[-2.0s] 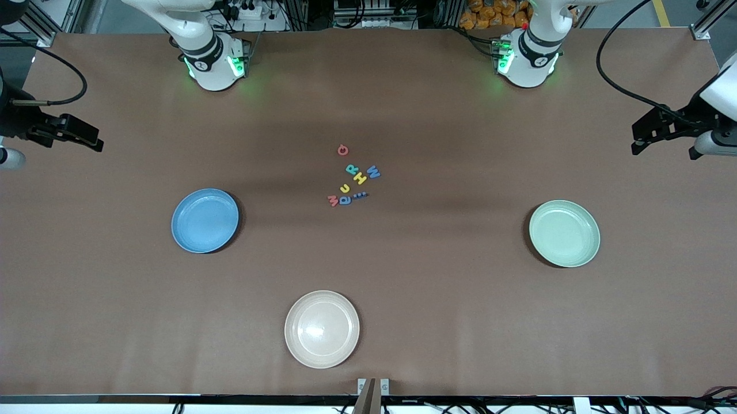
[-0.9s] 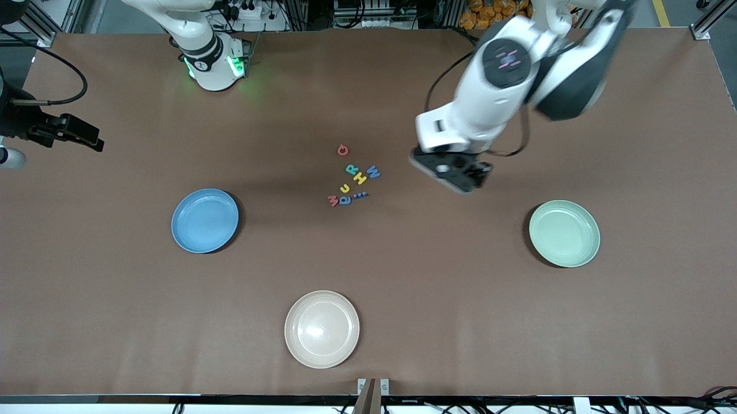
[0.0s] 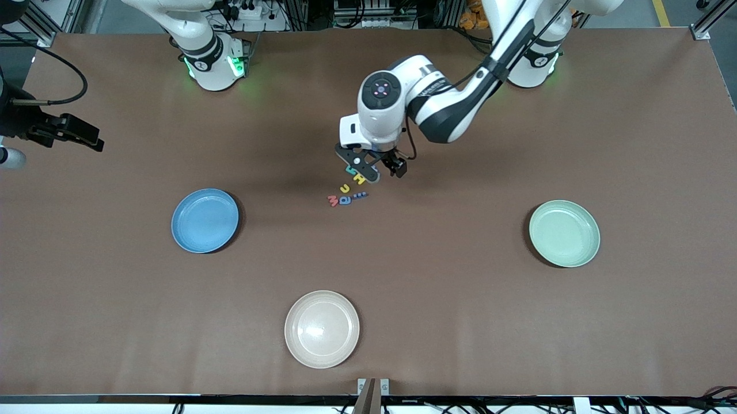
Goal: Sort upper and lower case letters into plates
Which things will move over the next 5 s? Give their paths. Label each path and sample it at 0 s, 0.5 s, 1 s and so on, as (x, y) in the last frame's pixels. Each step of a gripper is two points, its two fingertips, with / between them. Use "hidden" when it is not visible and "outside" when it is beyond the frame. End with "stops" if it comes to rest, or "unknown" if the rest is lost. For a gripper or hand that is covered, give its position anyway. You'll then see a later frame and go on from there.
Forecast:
blue letter W: hidden (373, 171) (373, 171) (373, 171) (381, 179) (390, 188) hidden hidden hidden hidden hidden
robot's left gripper: (368, 152)/(392, 173) (369, 151)/(389, 171) (367, 155)/(385, 175) (366, 159)/(382, 178) (369, 164)/(381, 178) (378, 180)/(386, 188) (445, 208)/(459, 214) (534, 227)/(549, 230) (565, 233)/(580, 235) (561, 239)/(592, 244) (539, 221)/(577, 230)
robot's right gripper: (56, 144)/(102, 148) (56, 144)/(102, 147) (56, 144)/(102, 147) (56, 144)/(102, 147) (56, 144)/(102, 147) (56, 144)/(102, 147) (56, 144)/(102, 147) (102, 147)/(142, 158) (216, 170)/(245, 194) (295, 176)/(315, 204) (335, 183)/(348, 212)

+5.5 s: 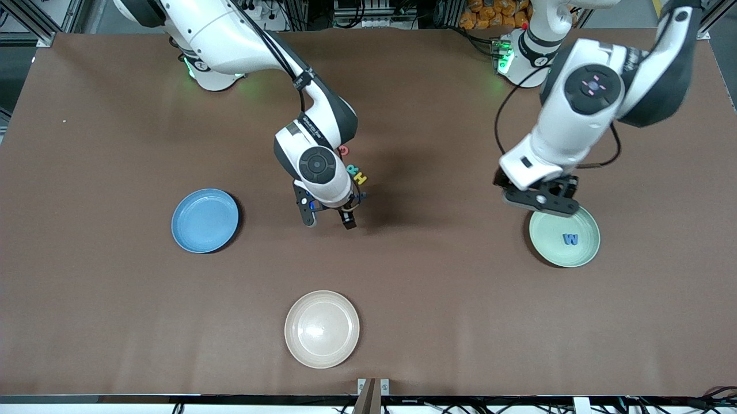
blue letter m: (359, 195) hidden hidden hidden hidden hidden (306, 212) hidden (201, 231) (209, 229) (214, 228)
robot's left gripper: (505, 193)/(546, 202) (478, 182)/(518, 189) (472, 178)/(511, 186) (465, 176)/(503, 185) (451, 170)/(488, 179) (434, 164)/(470, 174) (409, 162)/(444, 169) (367, 163)/(399, 162) (357, 177)/(383, 163) (354, 184)/(374, 165) (351, 184)/(371, 164)
robot's right gripper: (341, 191)/(350, 220) (351, 188)/(359, 215) (355, 189)/(362, 211) (356, 191)/(361, 207) (358, 197)/(360, 202) (355, 202)/(356, 205) (300, 210)/(302, 213) (226, 224)/(229, 226) (200, 230)/(203, 232) (201, 226)/(209, 233) (193, 220)/(215, 239)

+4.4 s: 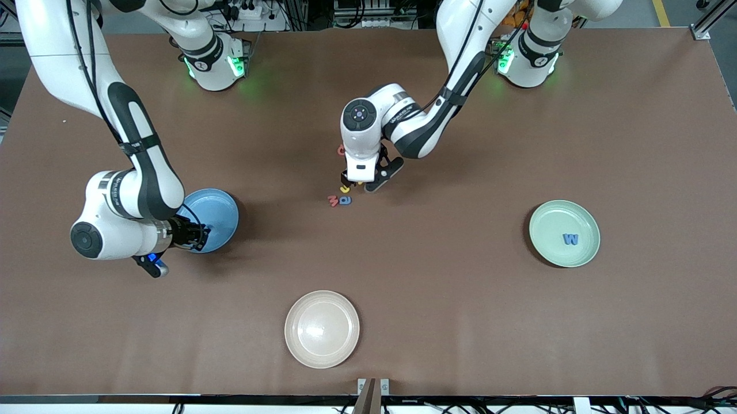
robot's left gripper: (354, 183)/(375, 164) (352, 184)/(372, 164) (351, 186)/(371, 167) (352, 185)/(372, 166) (353, 186)/(370, 170) (356, 186)/(363, 179) (379, 196)/(390, 192) (447, 215)/(461, 214) (550, 230)/(564, 234) (571, 234)/(584, 237) (563, 232)/(575, 235)
robot's right gripper: (203, 228)/(207, 231) (195, 220)/(214, 237) (203, 221)/(225, 241) (222, 221)/(245, 242) (248, 218)/(270, 240) (262, 214)/(287, 232) (280, 209)/(305, 226) (311, 199)/(336, 215) (317, 195)/(339, 213) (320, 197)/(335, 221) (326, 191)/(340, 215)

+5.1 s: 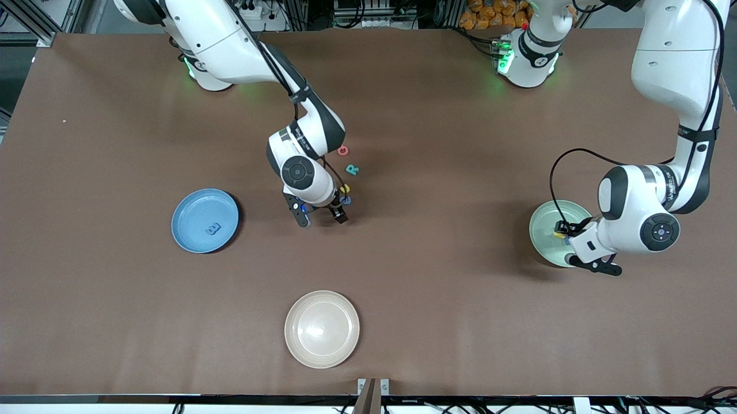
robot's left gripper: (561, 231)/(577, 235) (527, 229)/(562, 233) (532, 213)/(571, 216) (563, 200)/(607, 201) (561, 195)/(606, 198) (521, 184)/(565, 192) (484, 174)/(525, 185) (437, 161)/(475, 171) (386, 155)/(419, 165) (349, 152)/(379, 160) (340, 154)/(368, 160)
robot's right gripper: (328, 190)/(342, 214) (327, 191)/(339, 215) (325, 189)/(337, 212) (326, 187)/(338, 211) (327, 189)/(338, 210) (329, 193)/(338, 209) (332, 197)/(337, 206) (327, 191)/(334, 201) (277, 195)/(286, 203) (211, 209)/(222, 216) (198, 212)/(209, 220)

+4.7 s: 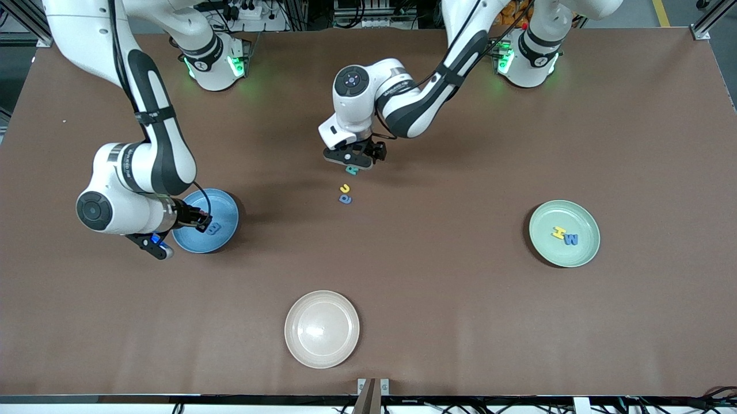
teal letter R: (351, 169) (351, 169) hidden hidden hidden hidden (402, 207) hidden hidden (546, 217) (546, 217)
robot's left gripper: (344, 153)/(373, 160) (339, 156)/(366, 162) (340, 163)/(363, 168) (341, 164)/(361, 169) (343, 166)/(359, 170) (344, 173)/(356, 176) (379, 202)/(393, 203) (475, 205)/(491, 207) (545, 210)/(560, 212) (559, 218)/(576, 221) (548, 219)/(581, 226)
robot's right gripper: (199, 212)/(209, 218) (195, 212)/(211, 221) (180, 209)/(208, 224) (192, 211)/(221, 224) (206, 212)/(237, 223) (210, 213)/(242, 223) (232, 211)/(264, 218) (285, 201)/(317, 207) (316, 196)/(344, 206) (328, 191)/(354, 202) (330, 193)/(355, 204)

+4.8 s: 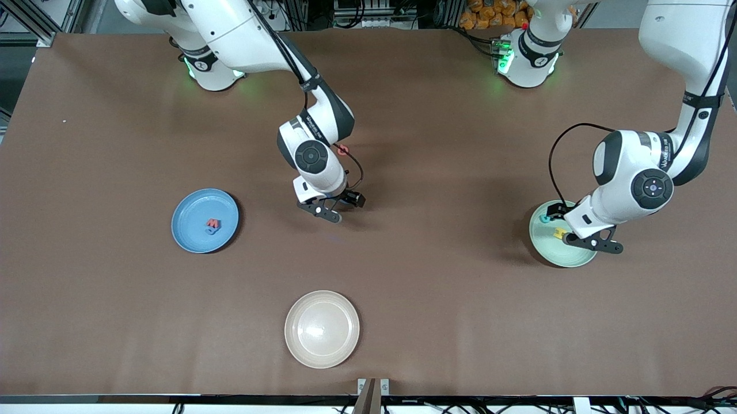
blue letter g: hidden hidden hidden hidden (343, 201) (318, 207) (271, 219) (224, 231) (206, 237) (209, 239) (212, 240)
robot's left gripper: (554, 218)/(585, 225) (525, 216)/(559, 225) (466, 198)/(501, 205) (425, 181)/(460, 184) (397, 164)/(430, 167) (379, 160)/(412, 162) (338, 143)/(368, 144) (327, 152)/(355, 151) (325, 154)/(352, 150) (329, 154)/(346, 152) (331, 159)/(342, 157)
robot's right gripper: (330, 193)/(355, 203) (330, 194)/(355, 205) (332, 194)/(355, 204) (342, 198)/(352, 202) (340, 198)/(350, 202) (299, 208)/(310, 213) (226, 223)/(237, 228) (194, 226)/(204, 232) (190, 223)/(212, 234) (203, 222)/(230, 235) (220, 221)/(246, 235)

